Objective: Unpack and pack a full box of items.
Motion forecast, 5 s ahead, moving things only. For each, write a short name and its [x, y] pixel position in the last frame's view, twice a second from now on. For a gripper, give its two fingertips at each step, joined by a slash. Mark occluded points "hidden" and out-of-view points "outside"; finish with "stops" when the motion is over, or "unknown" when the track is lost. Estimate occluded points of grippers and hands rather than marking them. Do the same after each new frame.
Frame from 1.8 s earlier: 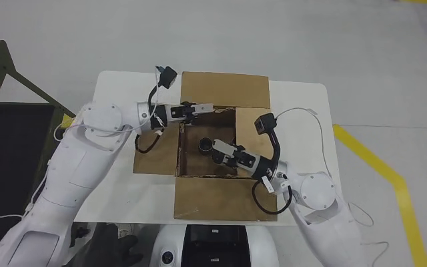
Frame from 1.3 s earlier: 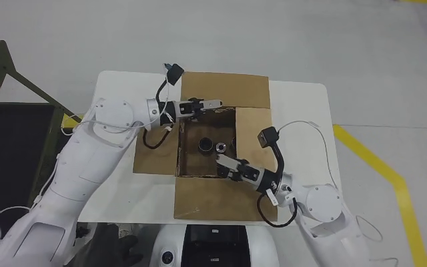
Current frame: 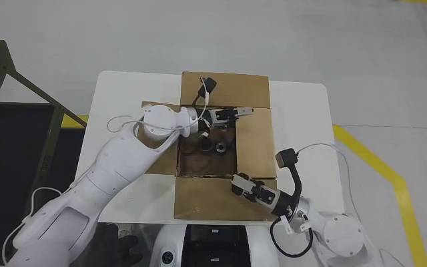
robot's left gripper: [231, 122]/[252, 110] [239, 122]/[260, 110] [253, 120]/[271, 106] [261, 122]/[279, 106] [239, 108]/[251, 95] [196, 104]/[196, 90] [160, 94]/[150, 79] [137, 86]/[123, 65] [127, 80]/[114, 55] stops
robot's right gripper: [233, 179]/[234, 180] [237, 184]/[238, 185] [229, 195]/[233, 196] [255, 171]/[251, 176] [282, 167]/[269, 167] [294, 158]/[283, 160] [293, 150]/[289, 153] [296, 141]/[295, 147] [294, 136]/[296, 147] [296, 131]/[299, 144] [280, 129]/[284, 143]

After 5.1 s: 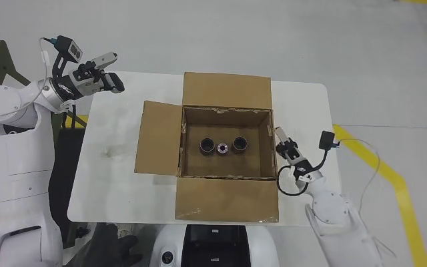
cardboard box: [228, 143] [215, 142] [208, 142] stops
hollow metal cylinder: [240, 145] [228, 144] [223, 144] stops
small silver metal coupling: [222, 149] [211, 148] [206, 148] stops
hollow metal cylinder: [207, 146] [195, 146] [190, 146] stops
robot's right gripper: [276, 128]/[281, 142] [261, 126]/[267, 140] [262, 124]/[268, 136] [250, 121]/[268, 125] [211, 135]/[240, 131] [199, 137]/[232, 132] [199, 139]/[232, 132] [196, 146]/[232, 138] [202, 142]/[238, 140] [206, 141]/[235, 142] [208, 141]/[234, 143]

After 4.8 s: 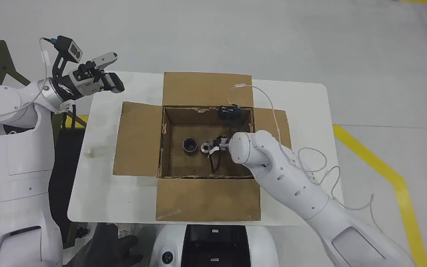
hollow metal cylinder: [223, 144] [223, 144] [223, 141] [223, 138] [224, 137] [227, 139] [229, 138] [245, 135] [282, 128] [310, 129] [320, 134]
robot's right gripper: [207, 141]/[235, 143] [209, 142]/[234, 144] [212, 139]/[226, 140] [209, 137]/[224, 137] [212, 137]/[228, 136] [215, 139]/[231, 137] [215, 139]/[231, 137] [230, 135]/[246, 132] [278, 120]/[292, 123] [307, 124]/[320, 129] [317, 127]/[329, 134]

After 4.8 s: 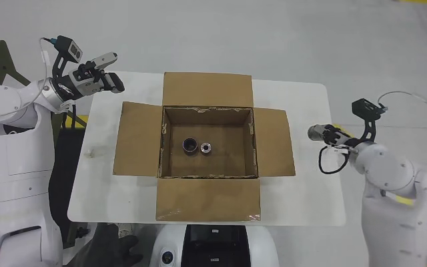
hollow metal cylinder: [320, 133] [321, 136] [322, 140] [320, 144] [318, 148] [318, 148] [318, 148] [318, 148] hidden hidden hidden
robot's right gripper: [316, 127]/[328, 133] [319, 129]/[330, 137] [318, 133]/[328, 142] [316, 139]/[326, 148] [314, 141]/[324, 149] [312, 135]/[332, 150] [314, 124]/[346, 146] [299, 118]/[335, 133] [260, 120]/[301, 117] [228, 141]/[261, 115] [216, 156]/[241, 121]

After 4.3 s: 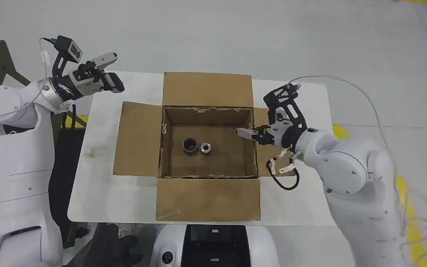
robot's right gripper: [236, 132]/[271, 113] [219, 154]/[245, 121] [216, 156]/[241, 121] [210, 162]/[232, 124] [203, 164]/[220, 125] [204, 162]/[219, 128] [202, 166]/[216, 131] [199, 164]/[212, 134] [200, 157]/[208, 139] [202, 148]/[206, 140] [205, 145]/[210, 137]

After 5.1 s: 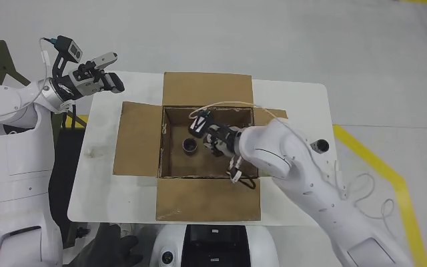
small silver metal coupling: [209, 140] [236, 140] [263, 140] [281, 139] [283, 139] [297, 144] [316, 157] [316, 166] stops
robot's right gripper: [206, 144]/[212, 135] [227, 137]/[234, 129] [260, 141]/[269, 135] [276, 141]/[285, 135] [276, 141]/[285, 135] [295, 145]/[304, 140] [312, 159]/[322, 156] [311, 167]/[320, 165] [312, 166]/[320, 165] [311, 164]/[319, 164] [308, 164]/[322, 164]

